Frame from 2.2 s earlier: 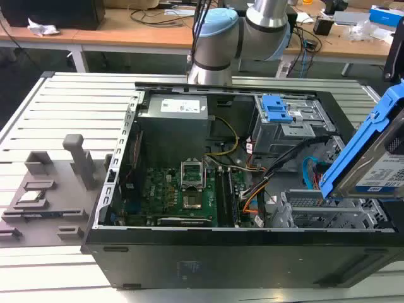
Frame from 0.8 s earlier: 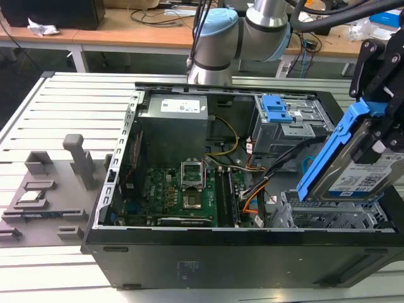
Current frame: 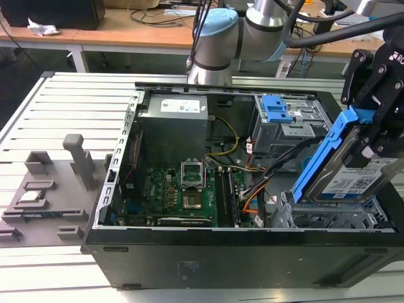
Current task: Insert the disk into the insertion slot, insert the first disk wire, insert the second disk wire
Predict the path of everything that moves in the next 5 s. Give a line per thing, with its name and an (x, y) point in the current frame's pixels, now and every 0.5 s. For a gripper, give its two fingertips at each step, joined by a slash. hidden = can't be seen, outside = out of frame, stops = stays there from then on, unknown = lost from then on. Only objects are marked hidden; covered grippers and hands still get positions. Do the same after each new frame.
hard disk in blue caddy: (363, 158) (358, 160) (355, 161) (353, 161) (348, 166) (345, 170) (342, 174) (339, 177) (337, 178) (337, 179) (318, 209)
black two-finger gripper: (355, 164)/(347, 151) (351, 166)/(343, 154) (348, 167)/(340, 155) (346, 167)/(338, 155) (343, 171)/(335, 159) (341, 175)/(333, 163) (338, 179)/(330, 167) (336, 181)/(328, 169) (334, 183)/(327, 171) (334, 183)/(326, 172) (334, 184)/(324, 170)

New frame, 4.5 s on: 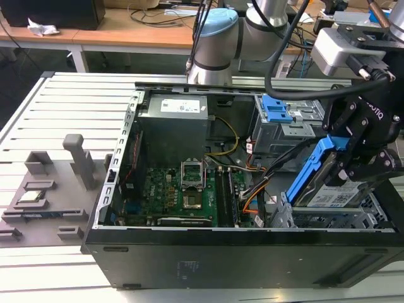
hard disk in blue caddy: (337, 179) (318, 209) (310, 222) stops
black two-finger gripper: (334, 183)/(326, 172) (334, 184)/(324, 170) (333, 180)/(324, 170) (332, 175)/(328, 170) (341, 175)/(337, 170) (346, 171)/(342, 166) (348, 163)/(344, 158) (345, 162)/(340, 157) (341, 163)/(336, 158) (338, 166)/(334, 161) (334, 172)/(329, 167)

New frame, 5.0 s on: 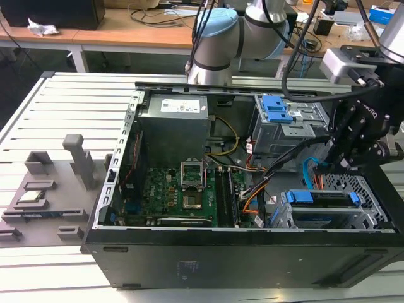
red and orange power cable with black plug: (321, 177) (320, 177) (319, 177) (322, 179) (325, 182) (327, 184) stops
black two-finger gripper: (334, 172)/(329, 167) (332, 172)/(329, 168) (330, 171)/(328, 169) (333, 179)/(331, 176) (336, 186)/(335, 183) (339, 192)/(337, 189) stops

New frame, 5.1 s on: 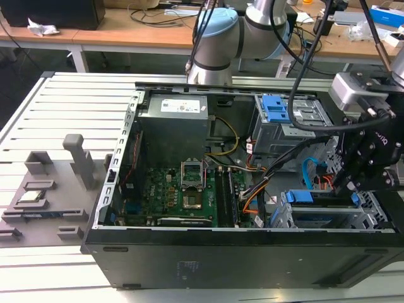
black two-finger gripper: (341, 194)/(336, 188) (352, 172)/(348, 166) (360, 158)/(356, 153) (364, 161)/(353, 149) (359, 164)/(347, 151) (347, 168)/(336, 154) (327, 173)/(318, 160) (322, 173)/(315, 164) (321, 173)/(317, 166) (321, 175)/(318, 170) (323, 183)/(320, 179)

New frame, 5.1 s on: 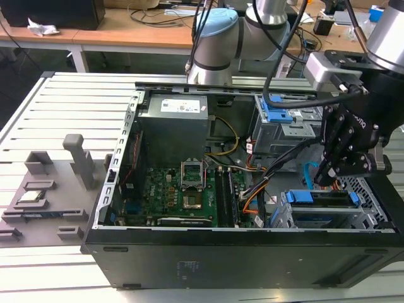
black two-finger gripper: (324, 184)/(321, 180) (325, 188)/(322, 183) (327, 191)/(323, 186) (327, 192)/(324, 187) (327, 193)/(324, 189) stops

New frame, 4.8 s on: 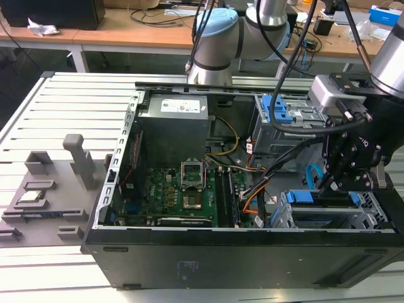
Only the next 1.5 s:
black two-finger gripper: (327, 196)/(324, 192) (330, 194)/(325, 187) (333, 192)/(325, 182) (336, 189)/(326, 177)

